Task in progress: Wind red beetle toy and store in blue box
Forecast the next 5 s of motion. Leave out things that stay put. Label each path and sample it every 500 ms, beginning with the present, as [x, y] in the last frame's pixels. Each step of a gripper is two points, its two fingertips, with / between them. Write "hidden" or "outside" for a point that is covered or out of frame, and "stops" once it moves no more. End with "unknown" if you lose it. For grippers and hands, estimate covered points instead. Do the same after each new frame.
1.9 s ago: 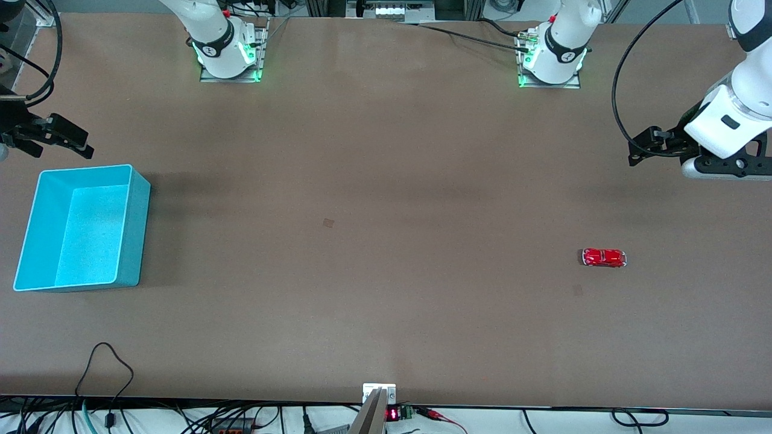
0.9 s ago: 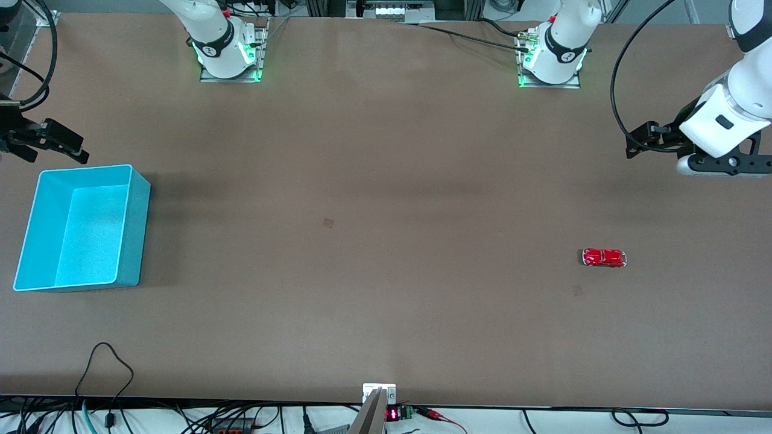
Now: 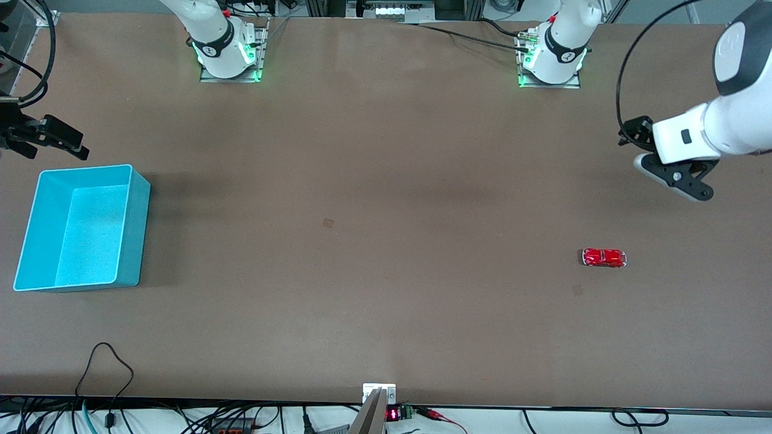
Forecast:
red beetle toy car: [603, 257] [603, 257] [603, 257] [603, 257] [603, 257] [603, 257] [603, 257] [617, 255] [629, 254] [635, 253] [639, 252]
robot's left gripper: [623, 142]/[660, 164] [631, 201]/[652, 235] [620, 230]/[630, 264] [618, 239]/[623, 269] [614, 245]/[617, 267] [608, 247]/[610, 264] [608, 248]/[609, 263] [617, 247]/[620, 262] [633, 245]/[637, 259] [641, 244]/[644, 258] [645, 244]/[647, 258]

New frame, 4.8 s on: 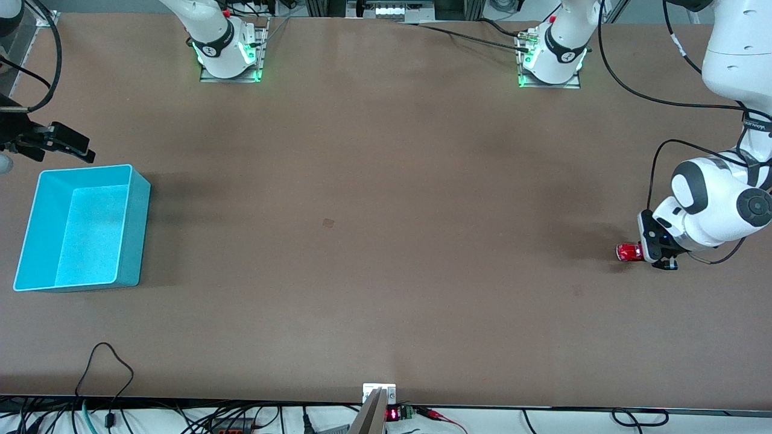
red beetle toy car: [637, 252] [642, 252] [615, 252] [548, 252] [472, 251] [375, 250] [324, 250] [314, 249] stops
robot's left gripper: [642, 244]/[645, 258] [647, 244]/[650, 258] [650, 243]/[654, 259] [658, 238]/[665, 269] [666, 225]/[673, 257] [676, 202]/[686, 235] [687, 182]/[702, 216] [662, 159]/[683, 191] [620, 148]/[656, 170] [613, 171]/[659, 181] [635, 169]/[683, 171]
robot's right gripper: [44, 157]/[91, 159] [44, 157]/[91, 159] [44, 157]/[91, 159] [44, 158]/[91, 159] [44, 158]/[91, 159] [44, 158]/[91, 159] [44, 158]/[91, 159] [44, 158]/[91, 159] [49, 160]/[95, 162] [118, 190]/[160, 186] [199, 212]/[238, 200]

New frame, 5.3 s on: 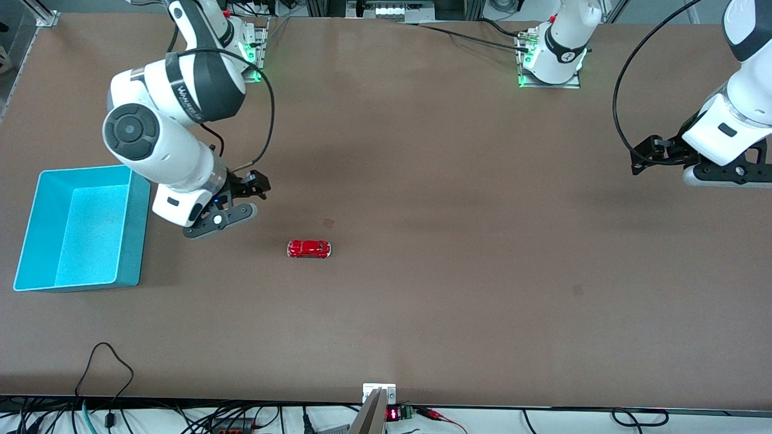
red beetle toy car: [309, 248] [309, 248] [309, 248] [309, 248] [309, 248] [309, 248] [309, 248] [309, 248] [309, 248] hidden [271, 264]
robot's right gripper: [224, 210]/[262, 196] [239, 219]/[275, 202] [254, 236]/[277, 206] [286, 246]/[300, 214] [298, 259]/[305, 227] [299, 263]/[304, 231] [302, 265]/[306, 234] [305, 263]/[309, 233] [310, 260]/[312, 233] [308, 257]/[310, 243] [271, 274]/[279, 260]

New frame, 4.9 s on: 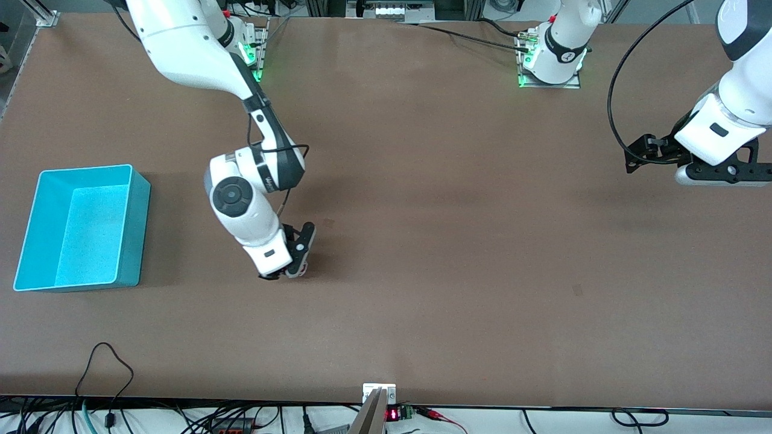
red beetle toy car: [288, 263] [190, 271] [118, 250] [91, 229] [92, 228] [100, 231] [107, 234] stops
robot's right gripper: [281, 273]/[287, 258] [186, 281]/[201, 268] [94, 257]/[113, 251] [77, 227]/[93, 228] [93, 231]/[108, 231] [99, 234]/[115, 235] [74, 238]/[108, 238] [48, 223]/[89, 223] [38, 182]/[82, 186] [22, 162]/[69, 166] [30, 142]/[76, 146]

